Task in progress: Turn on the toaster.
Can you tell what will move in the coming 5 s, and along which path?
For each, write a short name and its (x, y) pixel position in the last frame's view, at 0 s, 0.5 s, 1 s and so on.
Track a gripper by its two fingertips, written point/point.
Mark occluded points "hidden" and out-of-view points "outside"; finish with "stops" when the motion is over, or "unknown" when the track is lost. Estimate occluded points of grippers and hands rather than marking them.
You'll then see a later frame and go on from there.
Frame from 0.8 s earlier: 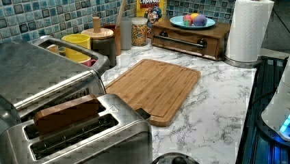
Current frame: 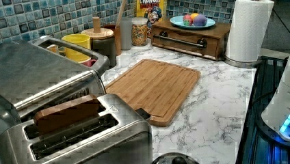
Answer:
black robot gripper: outside outside (136, 7)/(140, 6) (135, 27)/(139, 27) (133, 48)/(138, 48) (143, 68)/(148, 68) (155, 89)/(160, 89) (151, 101)/(156, 101) (143, 102)/(148, 102) (143, 109)/(148, 109) (147, 122)/(152, 121)

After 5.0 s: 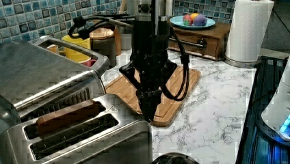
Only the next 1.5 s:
brown toast slice: (69, 125) (69, 131) (69, 135) (69, 135)
black robot gripper: (147, 122)/(152, 121) (146, 130)/(151, 129) (143, 136)/(148, 135) (143, 137)/(148, 136)

